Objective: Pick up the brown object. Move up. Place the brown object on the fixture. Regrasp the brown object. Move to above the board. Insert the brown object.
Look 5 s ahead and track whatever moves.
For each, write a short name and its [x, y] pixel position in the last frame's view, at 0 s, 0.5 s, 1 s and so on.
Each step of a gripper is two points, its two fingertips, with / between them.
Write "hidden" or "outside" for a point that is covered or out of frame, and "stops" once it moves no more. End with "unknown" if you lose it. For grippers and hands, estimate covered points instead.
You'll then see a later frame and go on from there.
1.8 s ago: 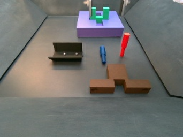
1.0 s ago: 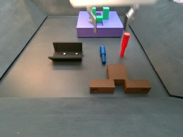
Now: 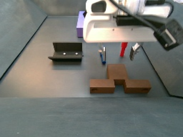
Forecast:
brown T-shaped block: [120, 80] [120, 80] [120, 80] [119, 80] [120, 79] [123, 78] [123, 74] [124, 68] [117, 63] [104, 56] [93, 45]
gripper: [104, 59]/[129, 59] [105, 65]/[128, 65] [103, 69]/[126, 69] [103, 70]/[126, 70] [111, 69]/[121, 68] [112, 68]/[122, 68] [113, 67]/[123, 67] [113, 58]/[124, 58] [108, 53]/[119, 54] [97, 44]/[109, 45] [88, 31]/[101, 33]

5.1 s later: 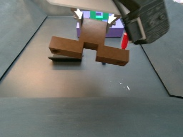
brown T-shaped block: [90, 43] [81, 41] [80, 41] [73, 42] [69, 44] [67, 45] [69, 47] stops
gripper: [87, 28]/[100, 31] [79, 26]/[91, 29] [76, 25]/[87, 27] [70, 24]/[81, 26] [66, 28]/[76, 29] [62, 31]/[72, 32] [59, 33]/[76, 35] [56, 21]/[78, 23] [55, 9]/[78, 12] [51, 12]/[74, 13] [49, 14]/[74, 14]

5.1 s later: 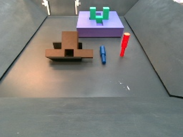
gripper: [49, 14]/[74, 14] [48, 12]/[74, 14] [48, 14]/[73, 16] [54, 24]/[77, 23] [58, 34]/[79, 31] [59, 37]/[80, 34] [61, 41]/[81, 39] [61, 42]/[81, 40] [62, 44]/[82, 42] [62, 44]/[82, 42] [67, 42]/[76, 42]

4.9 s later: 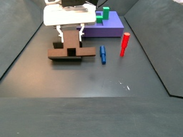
brown T-shaped block: [71, 46] [72, 45] [70, 29] [68, 14] [66, 1] hidden hidden hidden hidden hidden hidden
gripper: [67, 43]/[76, 42] [67, 42]/[76, 41] [68, 42]/[77, 41] [65, 30]/[75, 30] outside outside outside outside outside outside outside

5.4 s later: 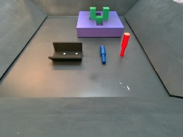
brown T-shaped block: hidden hidden [99, 1] [99, 2] [100, 4] [100, 4] [100, 6] [99, 8] [99, 9] [100, 10] [99, 12]
gripper: outside outside outside outside outside outside outside outside/[98, 1] [97, 1]/[97, 3] [99, 1]/[100, 3] [98, 4]/[98, 6]

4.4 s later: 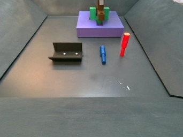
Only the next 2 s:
brown T-shaped block: [100, 9] [100, 12] [99, 13] [99, 14] [99, 15]
gripper: [99, 1]/[100, 3] [98, 3]/[98, 5] [98, 6]/[99, 8] [99, 6]/[99, 8] [99, 9]/[99, 12]

